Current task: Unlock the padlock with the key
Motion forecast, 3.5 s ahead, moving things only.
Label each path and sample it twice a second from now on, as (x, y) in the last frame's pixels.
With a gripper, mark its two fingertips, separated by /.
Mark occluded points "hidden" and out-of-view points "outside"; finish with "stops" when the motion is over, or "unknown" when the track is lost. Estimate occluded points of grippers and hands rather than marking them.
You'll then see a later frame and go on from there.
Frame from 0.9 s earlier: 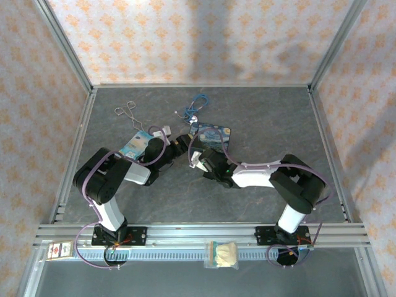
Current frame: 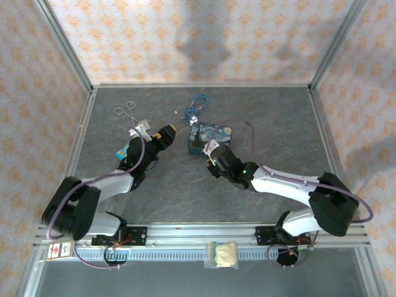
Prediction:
robot's left gripper: (162, 133)/(172, 126) (139, 134)/(153, 125) (134, 141)/(149, 130) (128, 142)/(143, 131) (116, 138)/(133, 126) (103, 136)/(123, 125) (102, 144)/(122, 134) (107, 145)/(129, 138)
robot's right gripper: (212, 159)/(215, 157) (243, 150)/(247, 150) (247, 152)/(251, 152) (241, 150)/(248, 151) (253, 126)/(269, 130) (269, 138)/(284, 143) (273, 135)/(294, 142) (273, 135)/(294, 142)

